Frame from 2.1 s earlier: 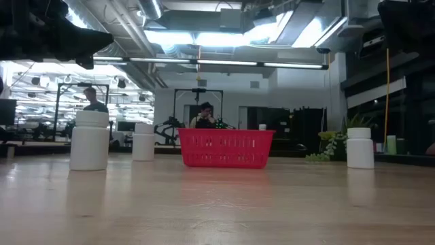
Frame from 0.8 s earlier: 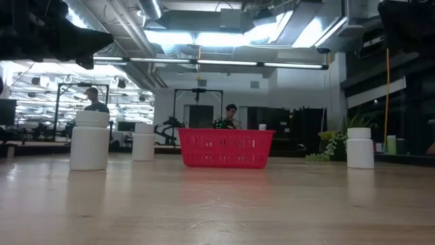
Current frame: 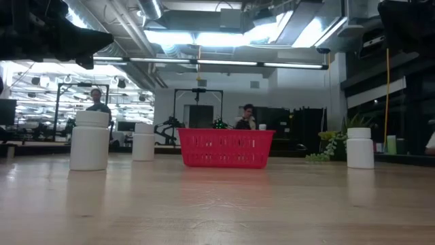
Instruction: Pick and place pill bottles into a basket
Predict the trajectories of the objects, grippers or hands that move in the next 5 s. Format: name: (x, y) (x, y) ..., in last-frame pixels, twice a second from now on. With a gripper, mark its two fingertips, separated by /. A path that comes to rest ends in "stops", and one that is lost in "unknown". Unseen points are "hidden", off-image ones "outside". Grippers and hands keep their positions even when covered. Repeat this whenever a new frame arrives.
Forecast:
robot's left gripper: (112, 40)/(112, 39) (112, 40)/(112, 39) (112, 40)/(112, 39) (112, 40)/(112, 39) (112, 40)/(112, 39) (112, 40)/(112, 39) (112, 38)/(112, 38) (114, 41)/(114, 41) (127, 61)/(127, 61) (134, 58)/(134, 58) (135, 59)/(135, 59)
robot's right gripper: (386, 4)/(383, 5) (386, 4)/(383, 5) (386, 4)/(383, 5) (386, 4)/(383, 5) (386, 4)/(383, 5) (386, 4)/(383, 5) (386, 4)/(383, 5) (350, 51)/(348, 52) (331, 59)/(331, 59) (324, 64)/(324, 64) (341, 70)/(341, 70)

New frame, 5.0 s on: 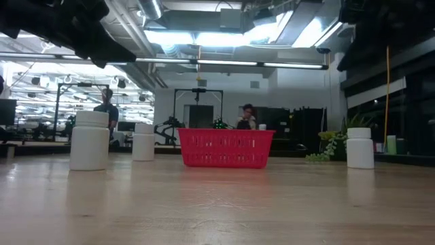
robot's right gripper: (344, 70)/(344, 70) (367, 74)/(367, 75) (368, 73)/(368, 74) (367, 70)/(368, 76) (374, 101)/(378, 108) (369, 123)/(376, 130) (359, 124)/(367, 130) (355, 133)/(364, 137) (355, 133)/(363, 136) (358, 135)/(365, 137) (356, 139)/(363, 140)

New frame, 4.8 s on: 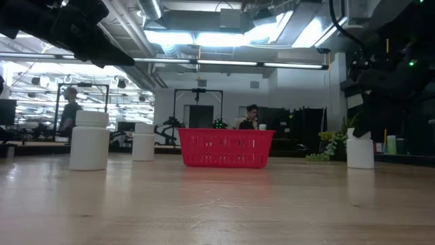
white pill bottle: (360, 148) (360, 148) (358, 148) (346, 136) (319, 97) (292, 73) (262, 81) (254, 85) (250, 92) (248, 104) (248, 125)
robot's right gripper: (359, 138)/(365, 139) (355, 139)/(362, 139) (354, 137)/(359, 138) (342, 124)/(346, 125) (319, 81)/(320, 85) (297, 57)/(297, 63) (264, 69)/(263, 75) (254, 73)/(254, 78) (247, 83)/(246, 88) (249, 90)/(247, 94) (247, 114)/(247, 116)

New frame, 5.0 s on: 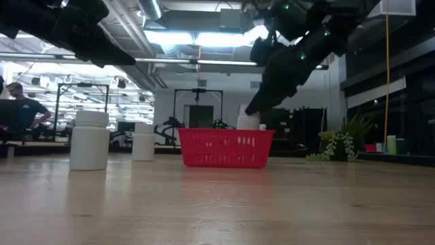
white pill bottle: (248, 125) (248, 137) (248, 140) (248, 143) stops
robot's left gripper: (134, 63)/(134, 63) (134, 63)/(134, 63) (134, 63)/(134, 63) (134, 63)/(134, 63) (134, 63)/(134, 63) (134, 63)/(134, 63) (135, 67)/(133, 65) (135, 70)/(132, 67) (136, 71)/(134, 68) (147, 88)/(146, 87) (142, 113)/(143, 113)
robot's right gripper: (247, 114)/(247, 116) (246, 128)/(246, 129) (246, 132)/(246, 132) (246, 132)/(246, 133) (244, 128)/(244, 129) (240, 71)/(241, 73) (249, 82)/(249, 82) (255, 90)/(255, 90) (265, 88)/(265, 89) stops

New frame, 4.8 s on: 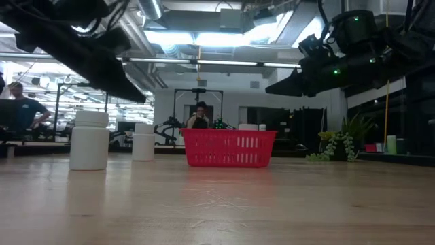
white pill bottle: (143, 142) (143, 142) (143, 142) (143, 142) (143, 142) (151, 122) (157, 99) (181, 97) (207, 103) (220, 116) (223, 127)
robot's left gripper: (144, 104)/(145, 102) (141, 124)/(140, 126) (146, 132)/(145, 135) (150, 132)/(149, 133) (150, 131)/(149, 133) (157, 113)/(154, 111) (160, 88)/(156, 86) (183, 81)/(180, 78) (217, 92)/(216, 89) (226, 106)/(225, 104) (228, 113)/(228, 112)

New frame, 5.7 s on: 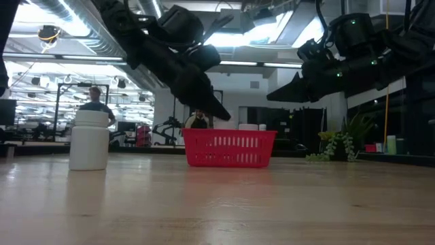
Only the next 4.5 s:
white pill bottle: (225, 132) (226, 135) (226, 140) stops
robot's left gripper: (229, 118)/(229, 118) (230, 120)/(230, 121) (231, 127)/(231, 128) (230, 127)/(231, 129) (230, 127)/(230, 129) (232, 125)/(232, 127) (232, 124)/(232, 126) (224, 100)/(224, 101) (190, 94)/(191, 95) (159, 105)/(162, 106)

